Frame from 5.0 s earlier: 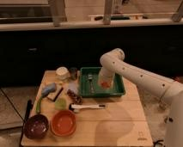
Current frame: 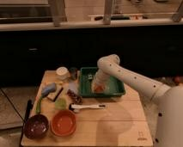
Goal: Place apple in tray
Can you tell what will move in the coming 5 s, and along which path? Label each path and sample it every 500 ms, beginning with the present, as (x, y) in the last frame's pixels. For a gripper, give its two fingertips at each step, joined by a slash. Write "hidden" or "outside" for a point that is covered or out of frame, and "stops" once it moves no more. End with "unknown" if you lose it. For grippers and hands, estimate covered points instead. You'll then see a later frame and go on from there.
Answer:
red apple: (99, 88) (99, 88) (99, 88) (98, 88) (98, 88) (98, 88) (98, 87) (97, 87) (97, 87) (95, 87) (94, 86)
robot's right gripper: (98, 91)/(90, 91) (98, 90)/(88, 90) (98, 90)/(89, 90) (98, 90)/(88, 90) (97, 90)/(89, 89) (98, 89)/(88, 89) (98, 89)/(88, 88) (99, 88)/(87, 87) (101, 87)/(87, 86) (103, 86)/(87, 85) (104, 86)/(88, 85)

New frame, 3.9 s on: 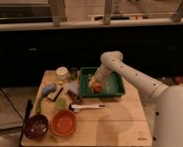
robot's right gripper: (101, 87)/(86, 86) (103, 86)/(86, 85) (104, 86)/(87, 85) stops

